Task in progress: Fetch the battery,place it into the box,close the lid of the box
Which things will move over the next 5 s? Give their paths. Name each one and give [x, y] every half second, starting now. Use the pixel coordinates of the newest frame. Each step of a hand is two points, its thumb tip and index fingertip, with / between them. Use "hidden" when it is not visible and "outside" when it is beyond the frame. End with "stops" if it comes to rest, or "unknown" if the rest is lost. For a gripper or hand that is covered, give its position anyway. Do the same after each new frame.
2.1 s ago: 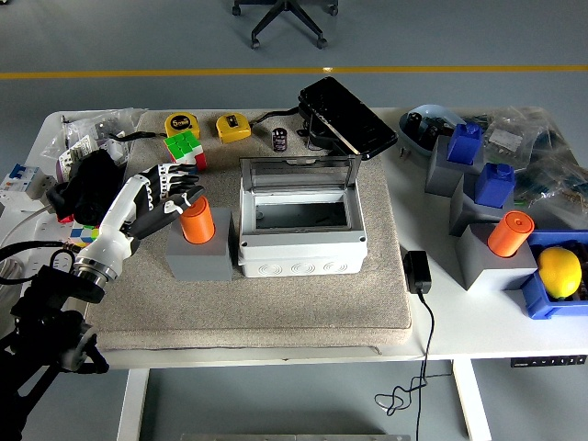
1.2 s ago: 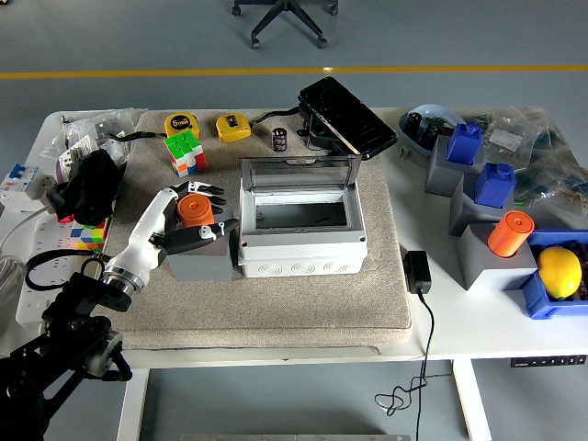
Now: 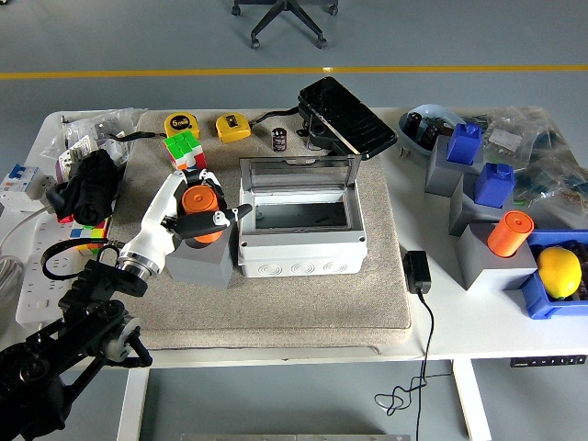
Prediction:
orange cylindrical battery: [202, 214] [246, 195] [289, 205] [312, 214] [315, 215] [304, 213] [291, 216] [276, 222] stops
white and black robot hand: [251, 208]/[220, 188] [299, 219]/[275, 176] [352, 230]/[329, 181] [373, 243]/[355, 188] [375, 246]/[358, 193] [361, 241]/[349, 190] [359, 236]/[350, 187] [363, 232]/[354, 186] [348, 179]/[334, 133] [311, 178]/[295, 134] [309, 197]/[290, 156]
human hand with bead bracelet on the left: outside outside outside outside outside outside outside [25, 92]/[22, 100] [84, 90]/[79, 97] [149, 63]/[144, 71] [141, 85]/[138, 95]
human hand with watch on the right: outside outside outside outside outside outside outside [191, 11]/[196, 17] [247, 74]/[264, 91] [261, 155]/[277, 167] [262, 158]/[277, 173]

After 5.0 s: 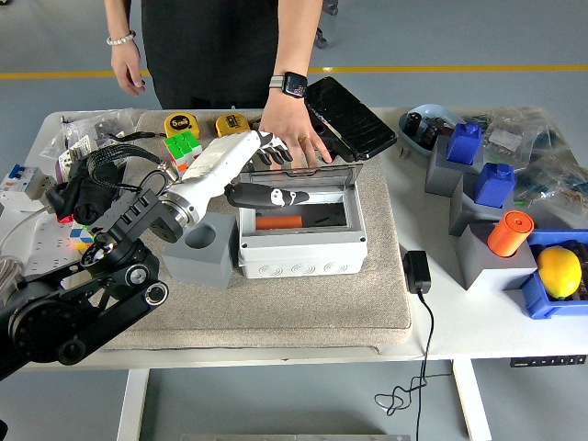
transparent box lid: [300, 178] [301, 207] stops
white and black robot hand: [309, 197]/[290, 156] [311, 232]/[294, 196] [280, 174]/[263, 148] [191, 119]/[175, 108] [138, 109]/[122, 103] [133, 113]/[116, 107] [131, 116]/[114, 111] [126, 114]/[110, 108] [126, 114]/[109, 109] [128, 117]/[112, 111] [130, 121]/[114, 114]
human hand with bead bracelet on the left: [141, 85]/[138, 95] [135, 88]/[132, 97] [147, 51]/[145, 58] outside outside outside outside outside outside outside outside
human hand with watch on the right: [262, 158]/[277, 173] [264, 159]/[275, 177] [261, 154]/[281, 174] [150, 76]/[160, 86] outside outside outside outside outside outside outside

